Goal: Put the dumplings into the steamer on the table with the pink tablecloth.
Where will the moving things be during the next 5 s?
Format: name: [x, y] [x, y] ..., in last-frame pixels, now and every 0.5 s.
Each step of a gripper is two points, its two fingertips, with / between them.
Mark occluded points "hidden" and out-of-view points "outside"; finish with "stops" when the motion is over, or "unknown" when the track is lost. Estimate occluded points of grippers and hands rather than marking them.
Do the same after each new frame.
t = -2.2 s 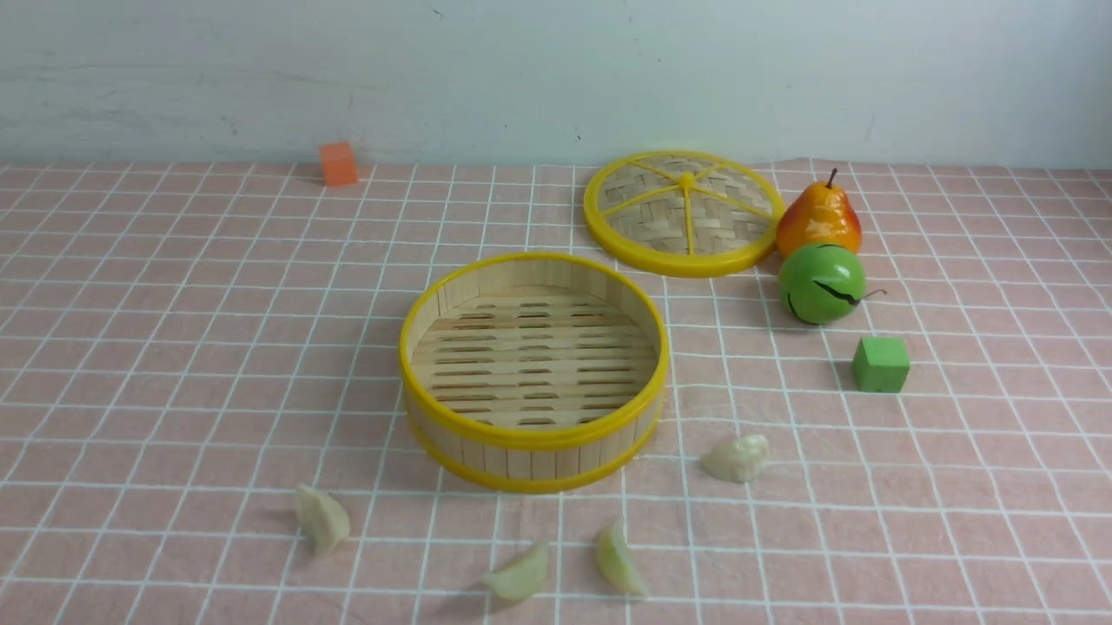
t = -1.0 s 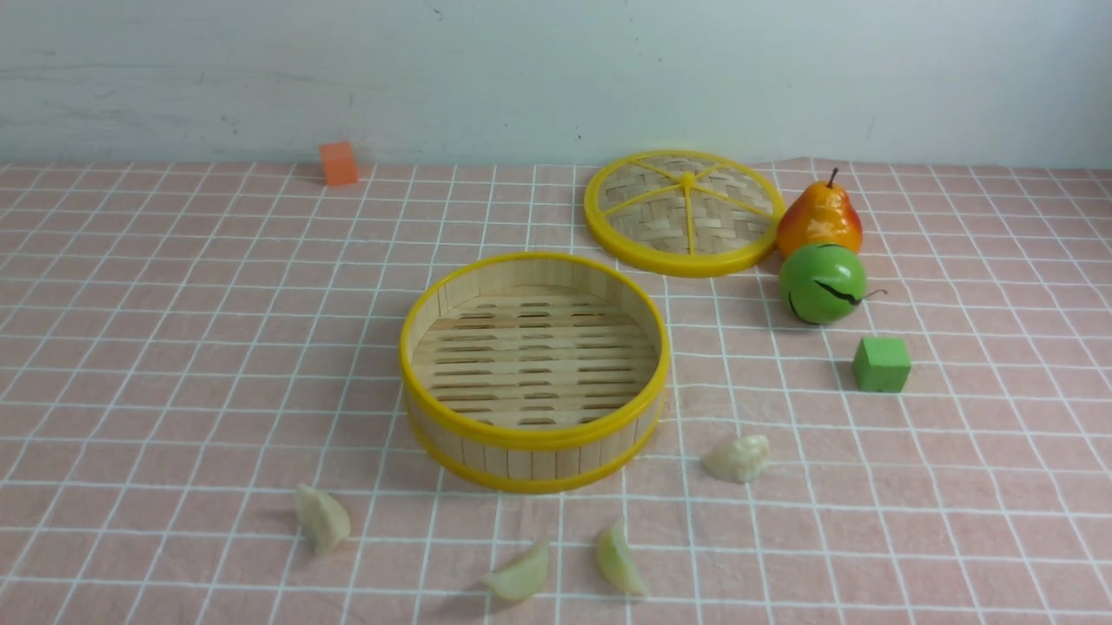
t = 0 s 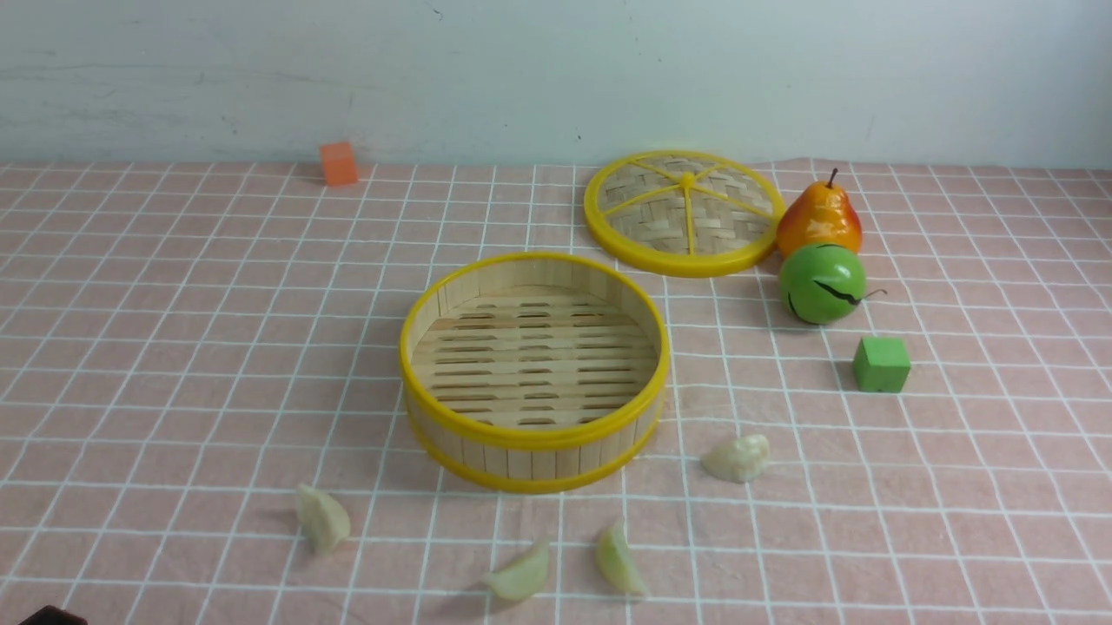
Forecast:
pale white dumpling: [321, 519] [321, 519] [321, 519] [321, 519] [326, 520] [348, 465] [380, 372] [424, 322] [463, 337] [466, 347] hidden
robot's left gripper: outside outside/[80, 604] [95, 574]/[95, 574] [228, 547]/[238, 548] [304, 531]/[386, 525] [294, 520]/[362, 500] [327, 527]/[370, 522] [431, 275]/[470, 270] [456, 341]/[498, 342] [506, 296]/[577, 317] [504, 546]/[547, 611]
robot's right gripper: outside outside outside outside outside outside outside [1008, 612]/[1013, 607] [992, 623]/[998, 617] [981, 598]/[988, 591] [985, 593]/[994, 584]

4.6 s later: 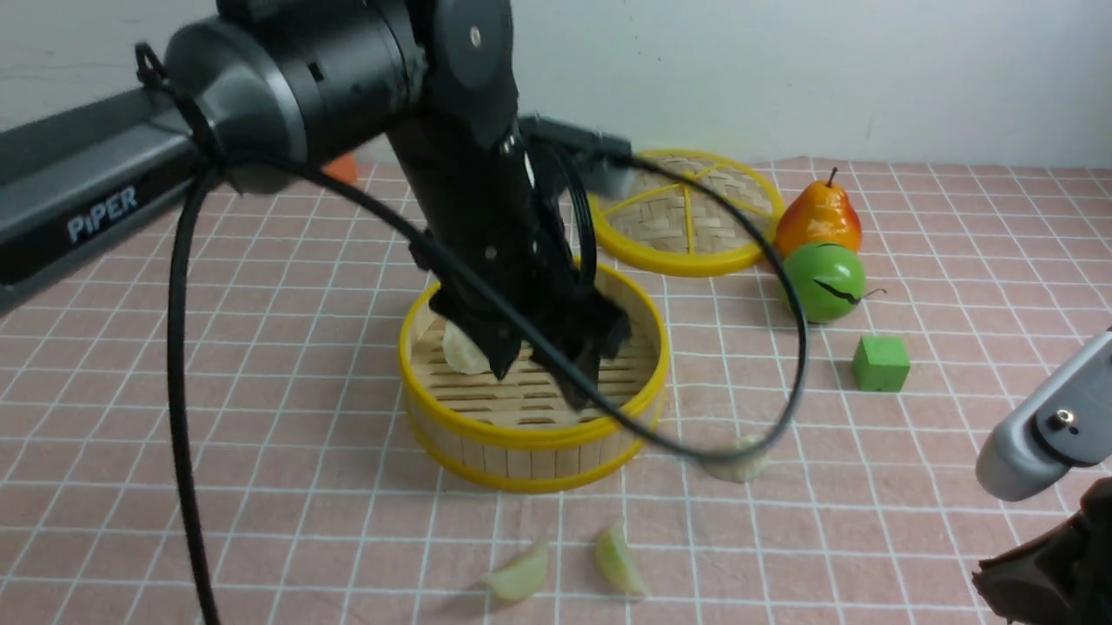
pale green dumpling: [520, 573] hidden hidden [546, 306] [538, 330] [535, 344] stops
robot's left gripper: [517, 358]/[584, 391] [501, 544]/[541, 609] [518, 564]/[539, 591] [581, 292]/[615, 304] [534, 342]/[570, 353] [457, 222]/[512, 237] [188, 274]/[194, 275] outside outside outside outside
robot's right gripper: [983, 595]/[990, 588] [985, 593]/[994, 583] [982, 600]/[992, 590] [956, 608]/[968, 597] outside [985, 621]/[997, 604] [835, 561]/[837, 559] [626, 572]/[652, 535] [589, 589]/[634, 554] [582, 420]/[605, 399] [594, 348]/[617, 335]

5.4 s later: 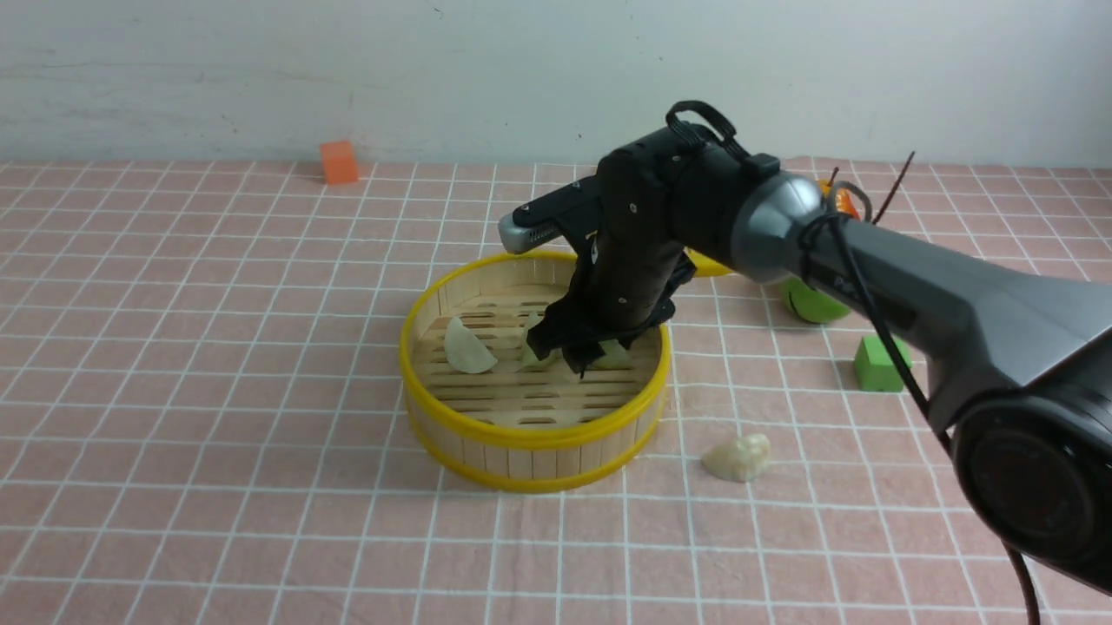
plump white dumpling: [737, 458] [737, 458] [737, 458] [758, 472] [702, 396] [571, 400] [541, 406] stops
robot's left gripper: outside outside outside outside outside outside [42, 603]/[42, 603] [131, 605]/[133, 606] stops
robot's right gripper: [575, 364]/[620, 340] [626, 269]/[684, 229] [738, 467]/[747, 412] [743, 493]/[742, 465] [707, 422]/[712, 398] [506, 385]/[516, 362] [510, 397]/[536, 350] [627, 57]/[646, 40] [871, 202]/[872, 202] [1060, 373]/[1062, 371] [1109, 422]/[1109, 422]

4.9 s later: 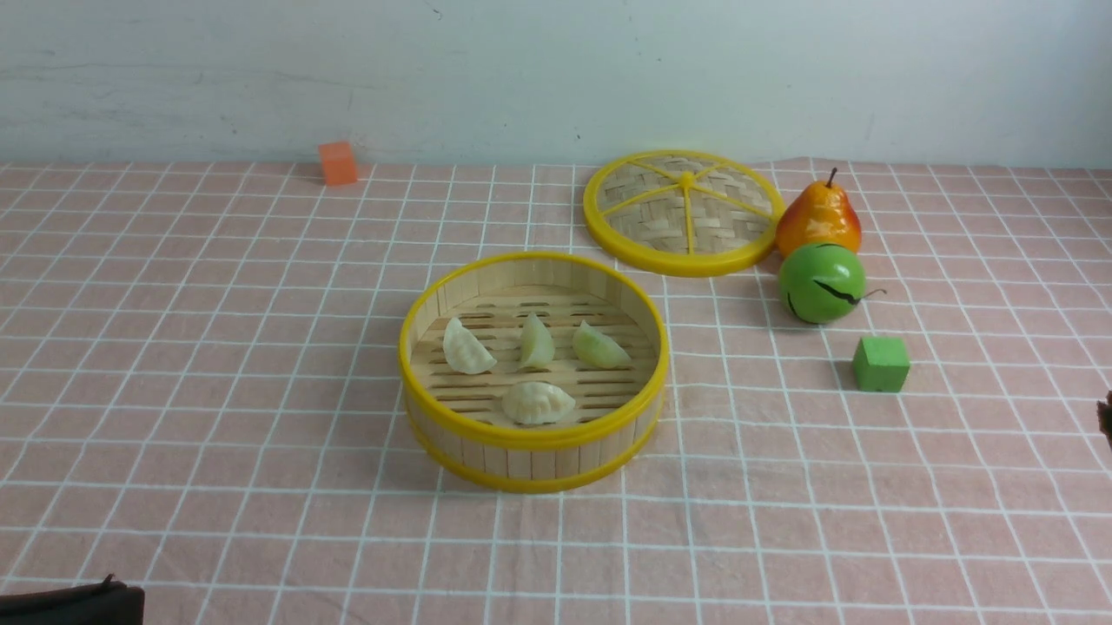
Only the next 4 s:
robot's left gripper: [128, 606]/[136, 609] [127, 607]/[137, 611] [125, 608]/[137, 613] [123, 609]/[138, 616] [124, 616]/[141, 623] outside outside outside outside

